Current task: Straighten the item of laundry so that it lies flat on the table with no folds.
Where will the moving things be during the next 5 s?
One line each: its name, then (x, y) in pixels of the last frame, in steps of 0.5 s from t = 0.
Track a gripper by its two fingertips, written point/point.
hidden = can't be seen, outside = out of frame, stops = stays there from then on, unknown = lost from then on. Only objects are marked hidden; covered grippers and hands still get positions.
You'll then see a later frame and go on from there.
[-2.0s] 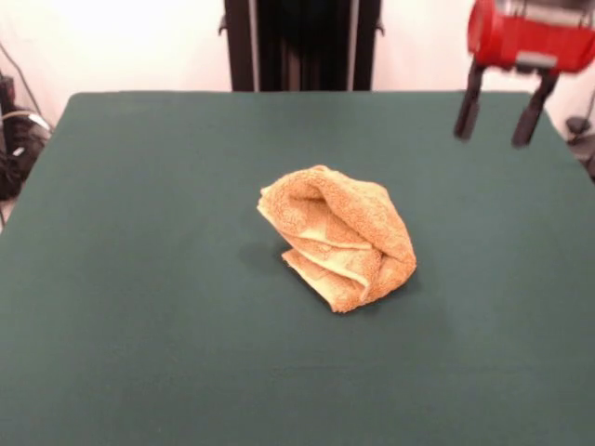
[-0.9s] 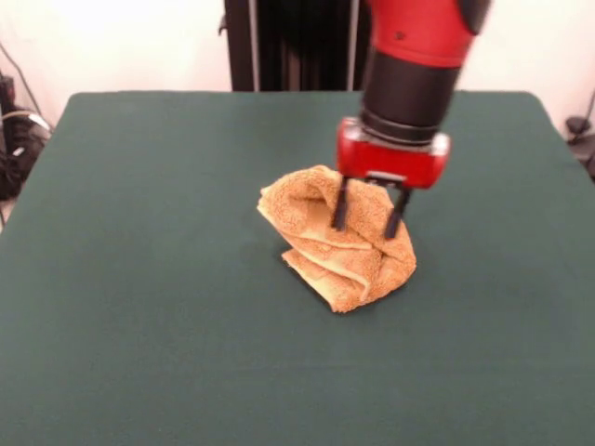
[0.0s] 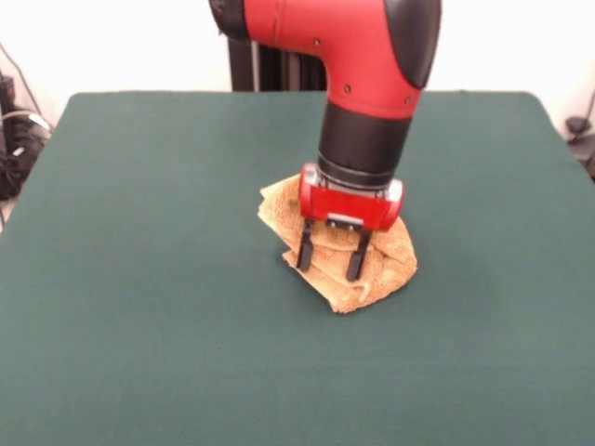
orange towel: (340, 237) (339, 241) (337, 242) (338, 242) (338, 242) (336, 244) (336, 256) (336, 274) (339, 281) stops
gripper: (347, 277)/(311, 269) (348, 291)/(312, 284) (342, 295)/(342, 295) (342, 294)/(342, 294) (342, 298)/(305, 290) (342, 301)/(306, 293) (340, 321)/(317, 316) (339, 341)/(339, 341) (340, 344)/(340, 344) (348, 346)/(308, 338) (348, 346)/(308, 338)

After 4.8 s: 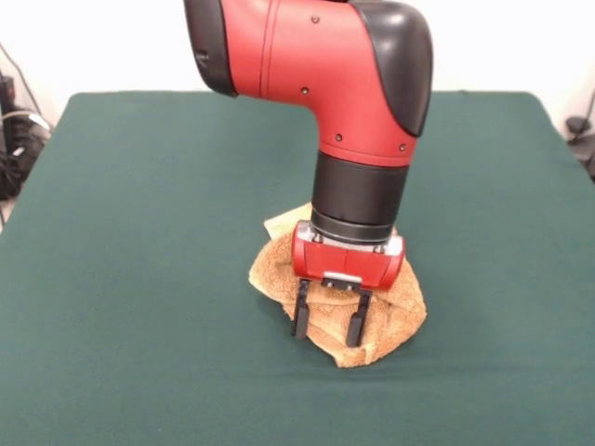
orange towel: (340, 282) (340, 282) (351, 273) stops
gripper: (348, 346)/(308, 338) (348, 346)/(308, 338) (368, 327)/(329, 320) (453, 280)/(412, 275) (459, 330)/(418, 326) (469, 376)/(426, 372) (469, 375)/(426, 372) (474, 337)/(431, 333) (484, 311)/(439, 306) (449, 320)/(406, 315) (443, 320)/(402, 316)

